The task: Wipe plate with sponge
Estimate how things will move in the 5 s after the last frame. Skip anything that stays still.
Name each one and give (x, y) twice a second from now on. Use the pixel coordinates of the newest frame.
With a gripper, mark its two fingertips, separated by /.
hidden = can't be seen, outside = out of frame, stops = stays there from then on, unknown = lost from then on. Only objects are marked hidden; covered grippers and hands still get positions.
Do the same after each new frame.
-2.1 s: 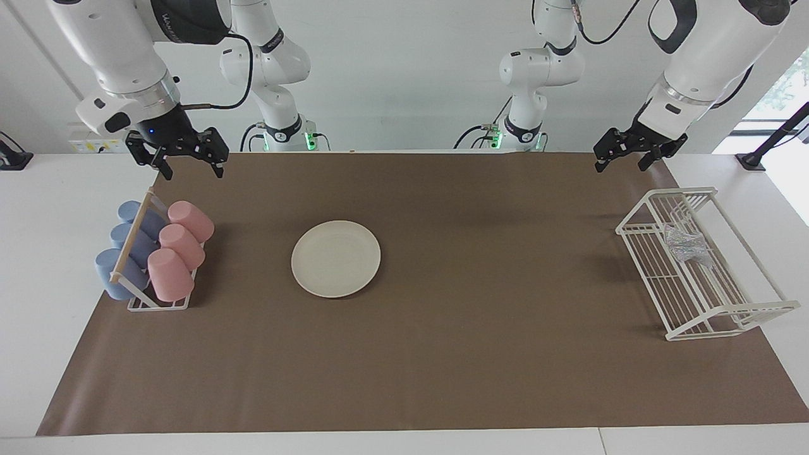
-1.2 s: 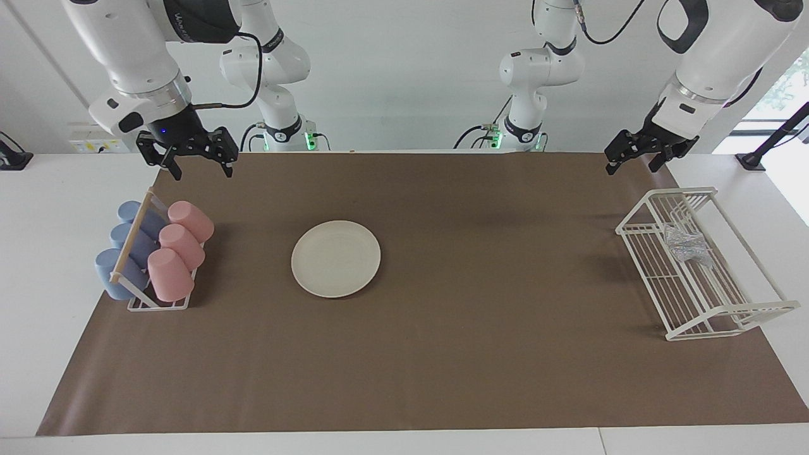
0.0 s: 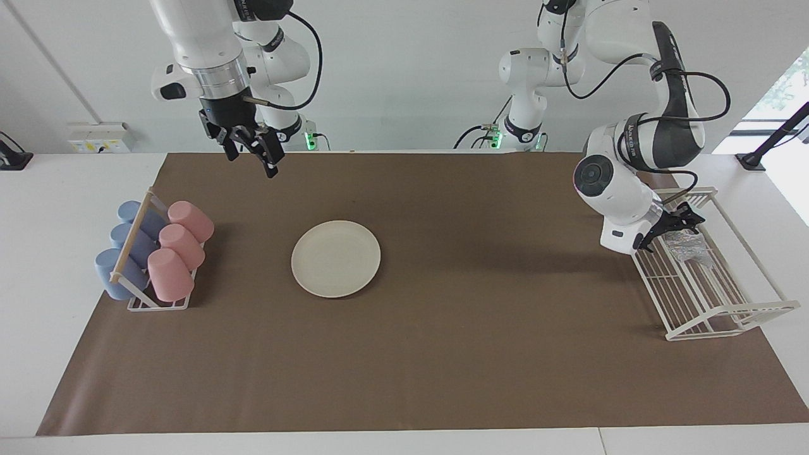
silver mesh sponge: (686, 245) (686, 245) (690, 248) (692, 244) (684, 206) (622, 170) (550, 166) (499, 169) (470, 167) (457, 160) (458, 159)
robot's left gripper: (653, 247)/(695, 229) (652, 253)/(693, 236) (668, 249)/(687, 241) (686, 241)/(689, 240) (675, 190)/(678, 189) (625, 157)/(627, 157) (557, 155)/(558, 156) (509, 161)/(509, 162) (476, 160)/(476, 162) (470, 151)/(470, 153) (471, 150)/(471, 152)
robot's right gripper: (234, 160)/(271, 176) (303, 146)/(325, 172) (362, 163)/(376, 195) (386, 154)/(402, 185) (397, 148)/(410, 180) (407, 138)/(417, 169) (414, 135)/(425, 166) (427, 134)/(440, 163) (445, 133)/(455, 160) (440, 140)/(448, 168) (440, 138)/(449, 164)

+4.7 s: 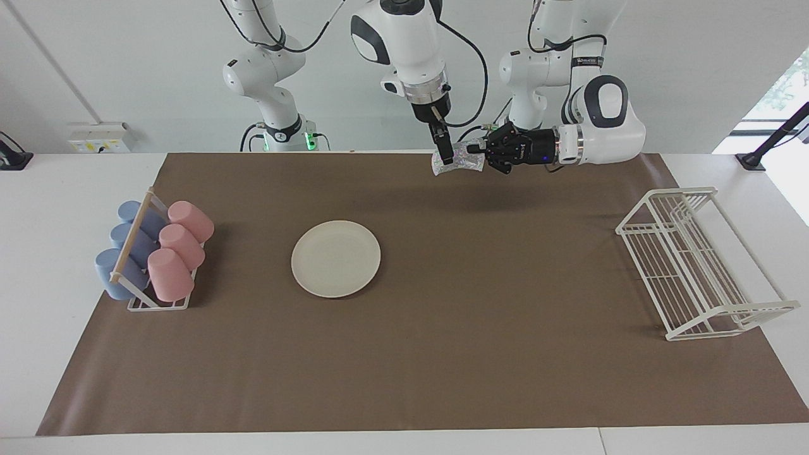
silver mesh sponge: (458, 159) (458, 159) (458, 159) (456, 158) (433, 165) (392, 205) (358, 238) (343, 250) (333, 255) (342, 252) (342, 251)
robot's left gripper: (470, 150)/(470, 152) (471, 150)/(471, 152) (471, 149)/(471, 151) (469, 147)/(469, 149) (475, 134)/(473, 159) (479, 133)/(477, 163) (488, 153)/(499, 176) (529, 167)/(551, 184) (543, 180)/(569, 194) (535, 174)/(565, 191) (526, 179)/(556, 193)
robot's right gripper: (440, 137)/(449, 164) (444, 140)/(453, 166) (449, 147)/(456, 164) (453, 156)/(454, 158) (425, 166)/(427, 168) (359, 220)/(361, 222) (339, 244)/(340, 246) (341, 252)/(342, 254) (323, 258)/(324, 260) (347, 250)/(348, 251) (330, 256)/(331, 258)

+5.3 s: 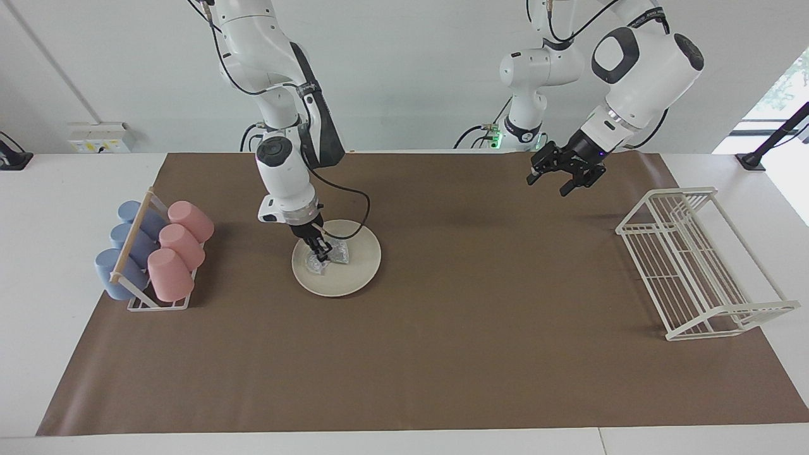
silver mesh sponge: (327, 255) (355, 246) (359, 248) (394, 214) (418, 164) (418, 163) (417, 162) (417, 163) (417, 165) (417, 168) (422, 176)
robot's left gripper: (531, 182)/(561, 193) (534, 184)/(563, 192) (534, 184)/(563, 192) (524, 183)/(552, 190) (483, 167)/(500, 182) (468, 150)/(471, 172) (449, 141)/(452, 165) (435, 146)/(438, 165) (424, 153)/(425, 157) (425, 156)/(425, 158) (431, 169)/(431, 170)
robot's right gripper: (321, 259)/(323, 261) (351, 248)/(353, 250) (355, 249)/(357, 251) (392, 212)/(393, 215) (413, 167)/(415, 169) (411, 164)/(413, 167) (411, 164)/(413, 167) (411, 164)/(413, 167) (411, 164)/(412, 167) (405, 156)/(415, 169) (326, 160)/(357, 179)

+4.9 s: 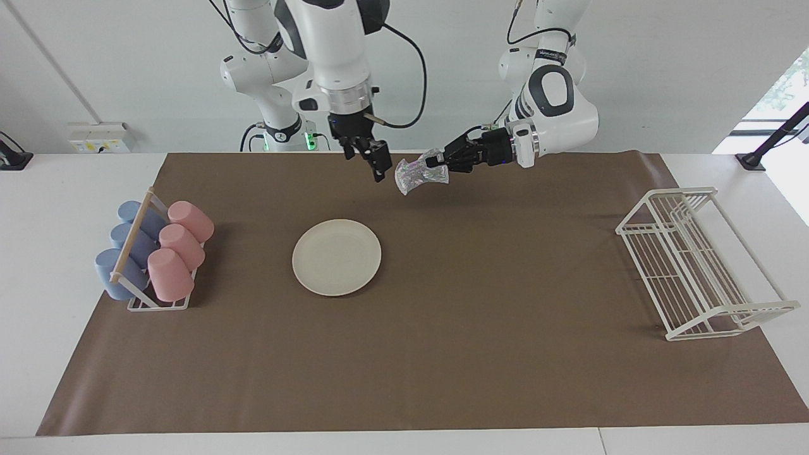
silver mesh sponge: (421, 173) (429, 185) (455, 196) (516, 190) (560, 187) (625, 189) (657, 198) (682, 225) (694, 242) stops
robot's left gripper: (429, 163)/(429, 165) (431, 183)/(432, 183) (451, 189)/(452, 189) (517, 179)/(519, 178) (572, 169)/(575, 168) (618, 185)/(620, 183) (655, 202)/(657, 200) (678, 234)/(681, 233) (683, 239)/(686, 238) (684, 242)/(688, 241) (670, 249)/(703, 236)
robot's right gripper: (354, 159)/(381, 180) (290, 154)/(329, 164) (234, 172)/(277, 170) (219, 176)/(264, 171) (196, 177)/(242, 174) (176, 177)/(221, 176) stops

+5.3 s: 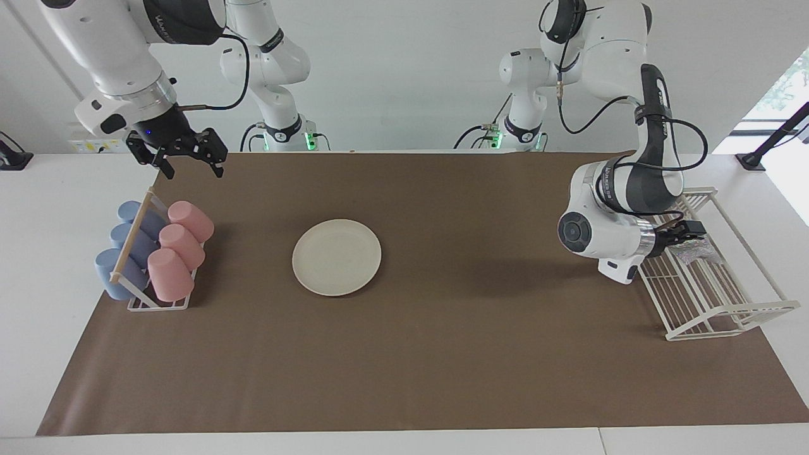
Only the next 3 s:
robot's left gripper: (661, 251)/(700, 234) (652, 241)/(694, 222) (643, 222)/(684, 201) (628, 175)/(667, 163) (614, 172)/(652, 166) (615, 165)/(654, 159) (609, 170)/(647, 164)

